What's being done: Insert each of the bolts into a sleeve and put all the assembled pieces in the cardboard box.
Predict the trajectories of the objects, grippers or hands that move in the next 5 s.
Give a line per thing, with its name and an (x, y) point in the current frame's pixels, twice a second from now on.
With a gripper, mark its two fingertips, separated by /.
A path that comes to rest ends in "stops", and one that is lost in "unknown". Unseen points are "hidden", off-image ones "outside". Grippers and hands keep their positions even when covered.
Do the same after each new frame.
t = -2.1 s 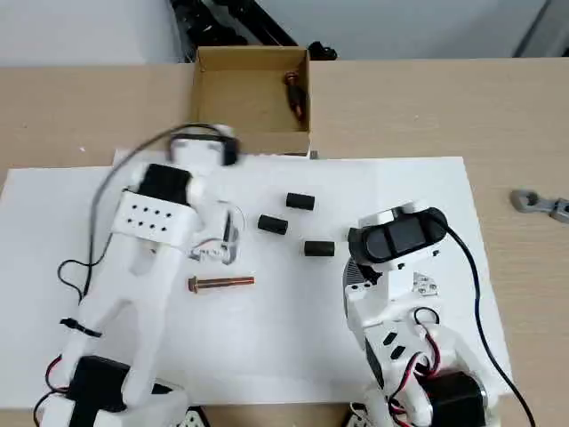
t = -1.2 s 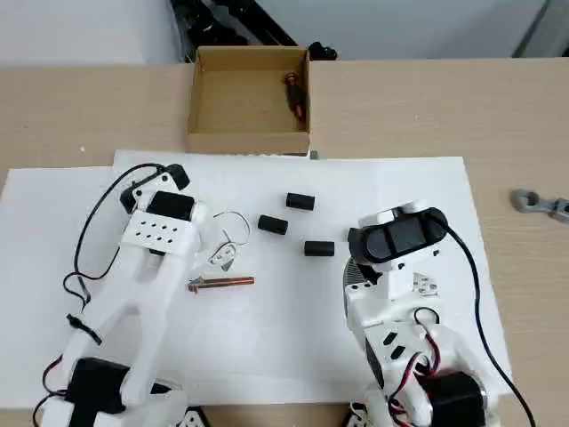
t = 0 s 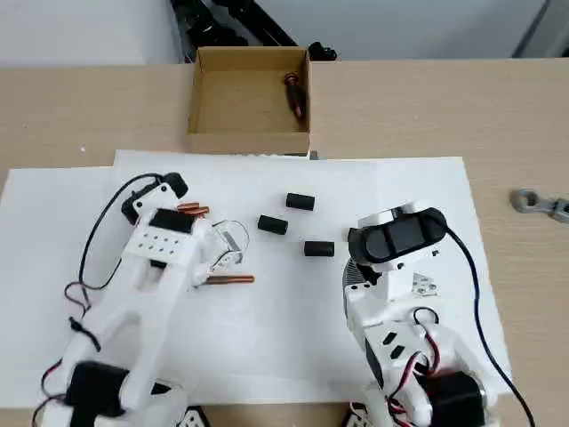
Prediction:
copper bolt: (220, 280) (220, 275) (220, 275) (220, 273) (219, 270) (213, 272) (204, 263) (200, 217) (196, 173) (178, 168) (116, 204)
copper bolt: (176, 232) hidden hidden hidden hidden hidden hidden hidden (164, 238) stops
copper bolt: (178, 215) (178, 215) hidden hidden hidden hidden hidden (167, 220) stops
black sleeve: (300, 202) (300, 202) (300, 202) (299, 203) (297, 205) (292, 215) (286, 230) stops
black sleeve: (273, 224) (273, 224) (273, 224) (271, 225) (269, 227) (262, 237) (254, 250) stops
black sleeve: (319, 248) (319, 248) (319, 248) (317, 250) (315, 252) (310, 260) (305, 270) stops
black sleeve: (363, 238) (363, 238) (363, 238) (361, 240) (359, 242) (353, 254) (346, 271) stops
white paper sheet: (242, 265) (242, 265) (242, 265) (241, 266) (239, 267) (234, 272) (229, 278) stops
left gripper: (199, 286)/(238, 263) (187, 287)/(229, 260) (196, 291)/(236, 268) (205, 287)/(238, 270) (207, 280)/(227, 268) (204, 277)/(216, 271) (196, 267)/(209, 262) (193, 220)/(206, 218) (189, 177)/(203, 178) (170, 175)/(184, 177) (109, 204)/(124, 203)
right gripper: (350, 260)/(363, 256) (350, 260)/(363, 256) (350, 260)/(363, 256) (350, 260)/(363, 256) (350, 260)/(363, 256) (350, 260)/(363, 256) (350, 260)/(363, 256) (351, 263)/(362, 260) (349, 258)/(360, 255) (314, 236)/(331, 227) (287, 232)/(310, 215)

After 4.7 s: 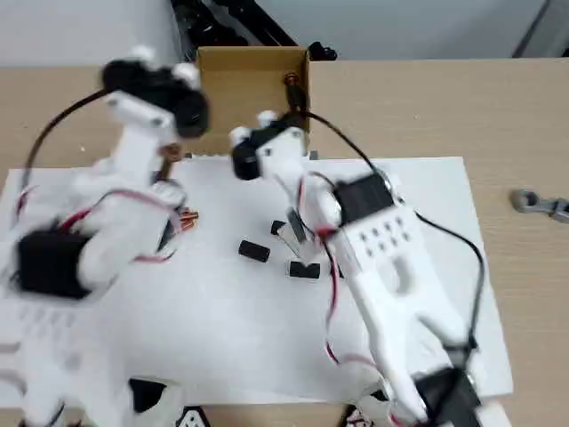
copper bolt: (166, 168) (82, 228) (52, 239) (63, 237) (63, 237) (63, 237) (63, 237) (63, 237) (63, 237) (65, 227) (62, 199)
black sleeve: (254, 251) (254, 251) (254, 251) (254, 251) (254, 251) (254, 251) (254, 251) (254, 251) (245, 262) stops
black sleeve: (305, 270) (305, 270) (305, 270) (305, 270) (305, 270) (305, 270) (305, 270) (305, 270) (297, 278) stops
black sleeve: (346, 271) (346, 271) hidden hidden hidden (346, 271) (346, 271) (346, 271) hidden (336, 290) (336, 290)
left gripper: (158, 176)/(172, 179) (76, 222)/(92, 220) (46, 230)/(60, 228) (56, 240)/(73, 238) (56, 240)/(73, 238) (56, 240)/(73, 238) (56, 240)/(73, 238) (56, 240)/(73, 238) (56, 240)/(73, 238) (58, 231)/(74, 228) (54, 199)/(70, 196)
right gripper: (292, 230)/(313, 216) (284, 234)/(309, 214) (284, 238)/(305, 213) (283, 238)/(304, 213) (282, 239)/(303, 215) (281, 241)/(301, 216) (281, 241)/(298, 217) (282, 239)/(294, 220) (281, 240)/(292, 225) (281, 192)/(296, 181) (317, 222)/(338, 211)

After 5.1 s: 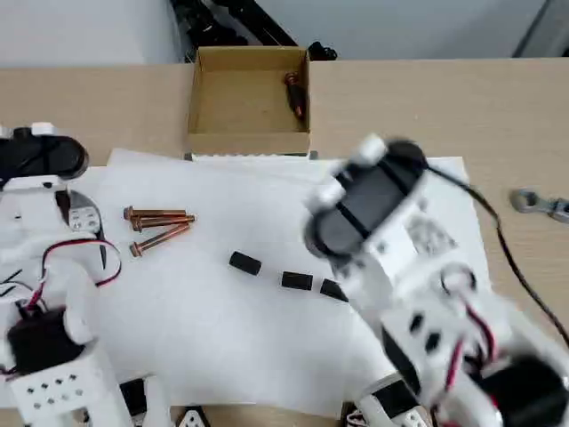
copper bolt: (61, 192) (124, 147) (170, 127) (229, 101) (281, 108) (298, 114) (306, 117) (319, 125) (320, 132) (319, 141) (318, 149)
black sleeve: hidden (348, 268) (328, 210) (320, 189) (319, 193) (320, 193) (320, 191) (320, 191) hidden hidden hidden
left gripper: (53, 191)/(69, 189) (121, 148)/(138, 147) (162, 127)/(184, 125) (220, 102)/(246, 101) (271, 111)/(297, 112) (287, 117)/(314, 119) (298, 117)/(322, 120) (311, 125)/(336, 130) (312, 132)/(337, 137) (311, 140)/(335, 144) (309, 148)/(333, 152)
right gripper: (326, 231)/(349, 221) (332, 272)/(358, 261) (311, 212)/(340, 202) (303, 190)/(332, 181) (303, 195)/(331, 184) stops

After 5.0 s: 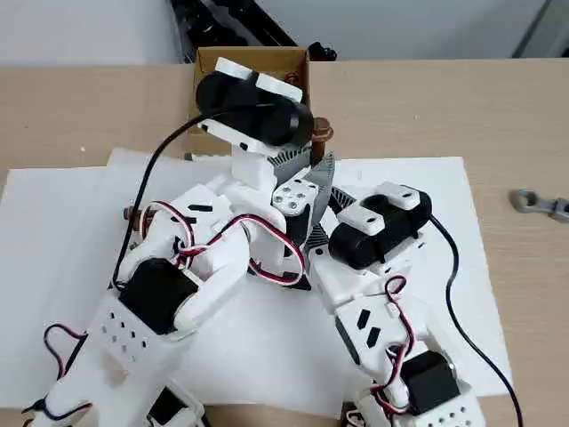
copper bolt: (318, 149) (318, 166) (312, 165) (285, 101) (264, 73) (267, 89) (273, 97) (279, 106) stops
black sleeve: hidden hidden (312, 172) (285, 106) (264, 72) (267, 88) (273, 97) (279, 106) stops
left gripper: (309, 148)/(333, 152) (270, 144)/(301, 155) (214, 142)/(249, 156) (112, 156)/(137, 157) (89, 187)/(110, 184) (90, 189)/(112, 186) (96, 199)/(118, 196) (102, 209)/(125, 206) (107, 222)/(132, 220) (108, 231)/(138, 230) (108, 231)/(140, 230)
right gripper: (303, 197)/(331, 186) (302, 189)/(330, 179) (295, 170)/(324, 162) (270, 115)/(294, 105) (254, 82)/(274, 76) (258, 93)/(277, 89) (265, 101)/(287, 97) (272, 108)/(296, 105) (280, 105)/(307, 102) (292, 108)/(320, 105) (307, 130)/(335, 126)

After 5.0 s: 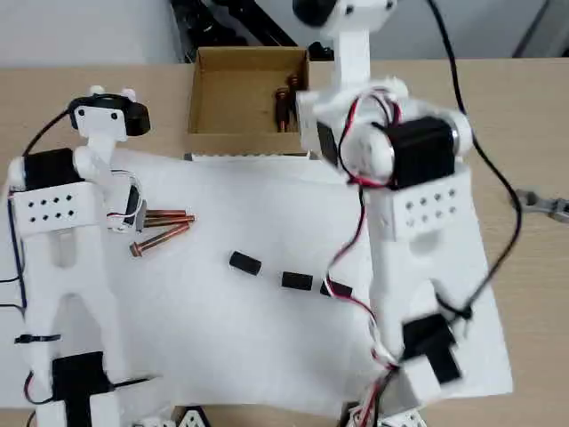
copper bolt: (160, 239) (160, 239) (160, 239) (160, 239) (160, 239) (158, 236) (158, 235) (158, 235) (158, 234) (156, 230) (166, 252)
copper bolt: (155, 213) (155, 213) (155, 213) (155, 213) (155, 213) (155, 213) (155, 213) (155, 213) (156, 206) stops
copper bolt: (163, 222) (163, 222) (163, 222) (163, 222) (163, 222) (163, 222) (163, 222) (163, 222) (163, 215) stops
left gripper: (108, 231)/(140, 230) (108, 231)/(140, 232) (110, 232)/(144, 243) (115, 232)/(151, 257) (124, 233)/(154, 267) (136, 236)/(158, 271) (140, 230)/(158, 255) (149, 226)/(165, 248) (147, 224)/(163, 255) (136, 231)/(142, 247) (145, 249)/(149, 265)
right gripper: (307, 130)/(335, 126) (324, 196)/(351, 190) (332, 227)/(357, 220) (333, 230)/(357, 223) (333, 230)/(357, 223) (333, 230)/(357, 223) (332, 231)/(357, 225) stops

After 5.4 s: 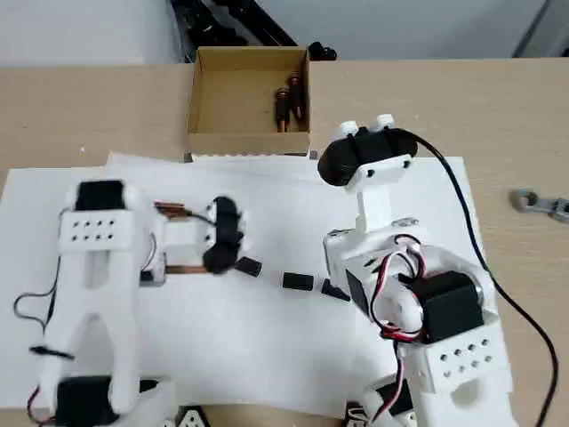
copper bolt: (175, 270) (157, 291) (161, 313) (160, 318) stops
left gripper: (153, 263)/(154, 279) (133, 278)/(130, 294) (139, 300)/(135, 321) (136, 293)/(131, 335) (126, 268)/(137, 306) (128, 274)/(175, 276) (134, 288)/(178, 262) (140, 306)/(181, 280) (145, 325)/(185, 298) (140, 332)/(178, 303) (136, 334)/(172, 303)
right gripper: (332, 234)/(357, 228) (329, 215)/(354, 212) (328, 219)/(352, 215) (328, 219)/(353, 215) (330, 220)/(355, 217) (329, 227)/(354, 223) (327, 219)/(351, 216) stops

